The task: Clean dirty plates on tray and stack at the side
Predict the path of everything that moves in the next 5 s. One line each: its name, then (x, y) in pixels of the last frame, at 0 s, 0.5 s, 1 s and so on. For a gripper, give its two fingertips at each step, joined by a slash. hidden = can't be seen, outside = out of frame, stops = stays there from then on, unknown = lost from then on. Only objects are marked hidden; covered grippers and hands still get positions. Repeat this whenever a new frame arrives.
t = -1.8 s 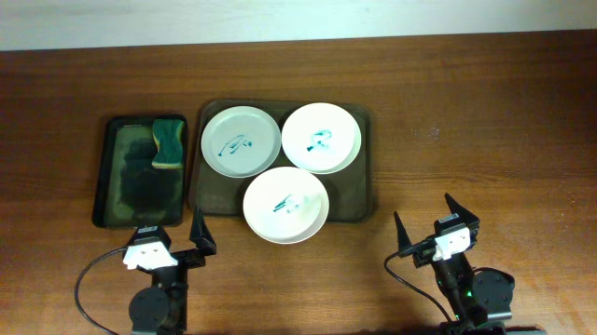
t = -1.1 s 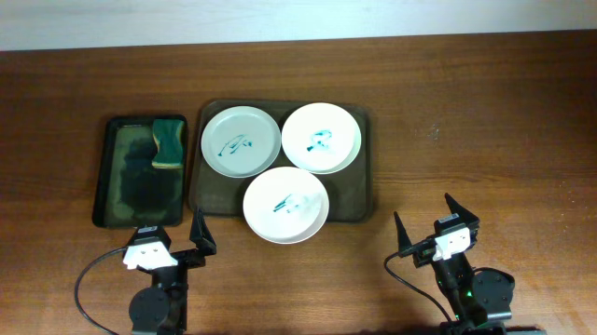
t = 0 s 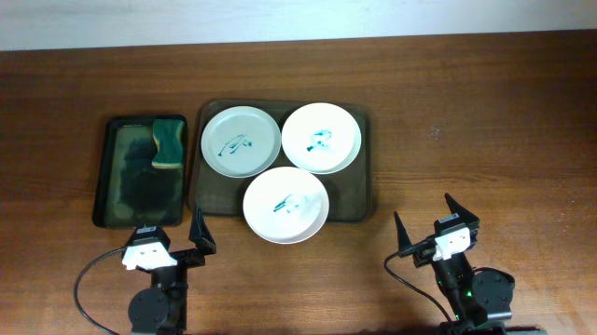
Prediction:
green and yellow sponge: (168, 143) (168, 143) (168, 143) (168, 143) (168, 143) (163, 149) (157, 155) (151, 153) (146, 151) (143, 152) (151, 160)
robot's left gripper: (149, 216)/(197, 207) (149, 191)/(203, 190) (120, 120)/(177, 116) (124, 136)/(164, 130) (155, 140)/(180, 137) (171, 142)/(171, 142) (150, 154)/(150, 154) (137, 160)/(158, 154) (149, 158)/(149, 158) (136, 151)/(137, 151) (150, 156)/(151, 156)

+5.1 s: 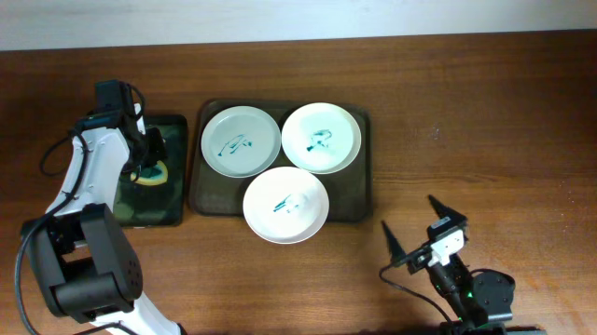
green and yellow sponge: (152, 162) (175, 129) (232, 135) (244, 140) (243, 140) (243, 140) (238, 142) (222, 143) (234, 134) (242, 137) (232, 132)
robot's left gripper: (151, 158)/(151, 158) (150, 133)/(150, 133) (243, 125)/(243, 125) (249, 135)/(249, 135) (244, 135)/(244, 135) (244, 136)/(244, 136) (244, 136)/(244, 136) (215, 140)/(215, 140) (244, 130)/(244, 130) (260, 133)/(260, 133) (221, 132)/(221, 132)
robot's right gripper: (383, 223)/(426, 198) (368, 214)/(395, 196) (294, 126)/(311, 117) (279, 113)/(290, 107) (266, 131)/(272, 128) (268, 120)/(278, 115) (271, 127)/(271, 127) (273, 128)/(273, 128) (281, 123)/(281, 123) (278, 124)/(279, 124) (272, 127)/(273, 127)

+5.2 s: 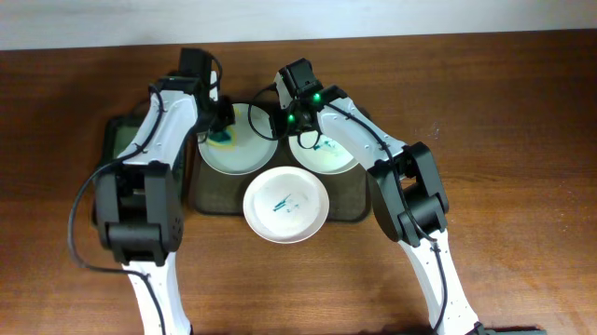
green and yellow sponge: (223, 128) (141, 154) (140, 156) (140, 151) (146, 161) stops
grey-blue plate: (238, 139) (250, 117) (246, 119) (243, 106) (244, 106) (331, 94) (421, 90) (444, 125) (452, 139) stops
pinkish white plate: (285, 205) (285, 205) (285, 205) (285, 205) (285, 205) (285, 205) (285, 205) (285, 205) (277, 202) (262, 196) (236, 151)
robot's left gripper: (224, 124)/(224, 124) (141, 151)/(141, 151) (138, 154)/(138, 154) (142, 146)/(142, 146) (134, 148)/(158, 145) (118, 137)/(160, 132) stops
robot's right gripper: (273, 128)/(273, 128) (286, 101)/(286, 101) (263, 94)/(263, 94) (248, 86)/(248, 86) (249, 85)/(249, 85) (274, 84)/(274, 84) (501, 101)/(501, 101) (476, 128)/(488, 138) (307, 203)/(344, 202) (304, 197)/(304, 197) (274, 149)/(275, 149)

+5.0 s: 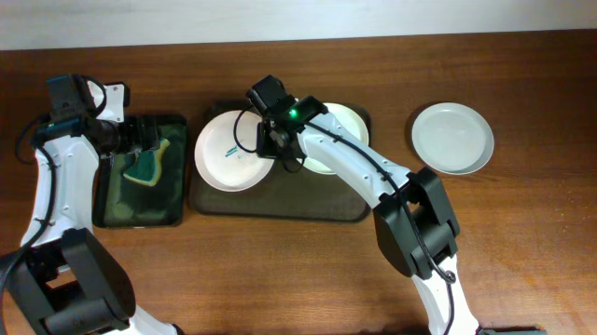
green and yellow sponge: (147, 163) (147, 163) (147, 163) (147, 163) (147, 163) (146, 159) (144, 146) (187, 147) (248, 152) (250, 157) (236, 159)
pinkish white plate: (236, 151) (246, 163) stops
robot's left gripper: (118, 138)/(161, 132) (118, 137)/(161, 132) (118, 137)/(161, 131) (130, 160)/(166, 136) (129, 168)/(161, 149) (151, 158)/(152, 158) (141, 140)/(141, 140) (178, 124)/(179, 124) (255, 152)/(255, 151) (255, 152)/(256, 152) (239, 155)/(239, 155)
robot's right gripper: (274, 149)/(275, 149) (274, 143)/(300, 137) (307, 194)/(342, 174) (315, 156)/(362, 143) (313, 158)/(359, 145) (311, 158)/(357, 146) (311, 158)/(357, 146) (310, 155)/(355, 143) (292, 162)/(322, 157) (280, 167)/(288, 168) (283, 170)/(283, 170)

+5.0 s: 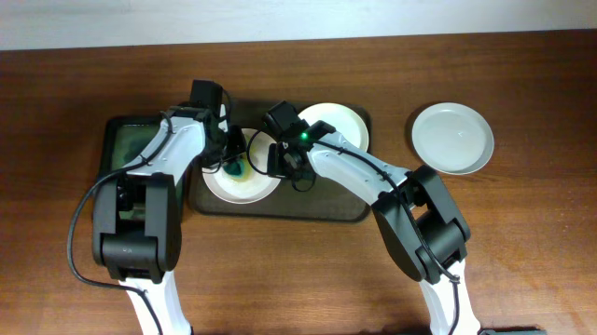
green and yellow sponge: (236, 159) (243, 155) (239, 157) (232, 158) (222, 157) (236, 159) (236, 161) (224, 151) (209, 150) (228, 152) (220, 159)
pinkish white plate: (243, 166) (243, 166) (235, 166) (228, 167) (230, 169) (230, 170) (230, 170) (230, 170) (229, 170) (227, 160) (227, 165)
robot's left gripper: (239, 155)/(239, 155) (257, 146)/(257, 146) (237, 154)/(237, 154) (237, 157)/(237, 157) (236, 154)/(236, 154) (239, 157)/(239, 157) (241, 159)/(241, 159) (212, 144)/(212, 143) (209, 144)/(209, 144) (230, 149)/(230, 149) (225, 156)/(225, 156)
robot's right gripper: (283, 170)/(283, 170) (282, 171)/(283, 171) (279, 173)/(279, 173) (269, 173)/(269, 173) (270, 173)/(270, 173) (281, 158)/(281, 158) (259, 164)/(280, 168) (262, 166)/(279, 168) (267, 168)/(268, 168) (264, 158)/(264, 158) (265, 162)/(265, 162)

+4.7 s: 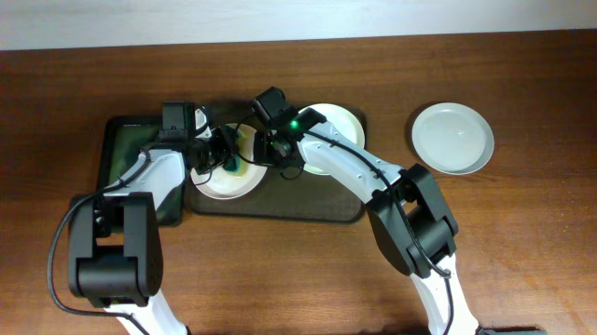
green and yellow sponge: (235, 154) (210, 162) (213, 162) (183, 166) (143, 172) stops
pinkish white plate: (229, 161) (226, 168) (226, 168) (235, 164) (252, 150) (268, 117) (284, 123) (391, 108) (440, 131) (453, 137) (453, 137)
pale green plate: (325, 140) (323, 140) (323, 140) (323, 140) (323, 140) (323, 140) (323, 140) (323, 140) (323, 140) (317, 143) (303, 151)
robot's left gripper: (236, 147)/(237, 147) (207, 159)/(207, 159) (226, 153)/(226, 153) (141, 123)/(141, 123) (84, 131)/(137, 116) (85, 124)/(136, 109) (87, 125)/(138, 110) (205, 132)/(247, 138) (221, 129)/(262, 137) (216, 130)/(258, 138) (204, 131)/(246, 136)
robot's right gripper: (265, 159)/(265, 159) (264, 162)/(264, 162) (266, 161)/(266, 161) (267, 167)/(267, 167) (300, 116)/(301, 116) (302, 117)/(302, 117) (281, 132)/(281, 132) (469, 115)/(469, 115) (494, 143)/(496, 145) (362, 130)/(392, 133) (333, 156)/(351, 168)

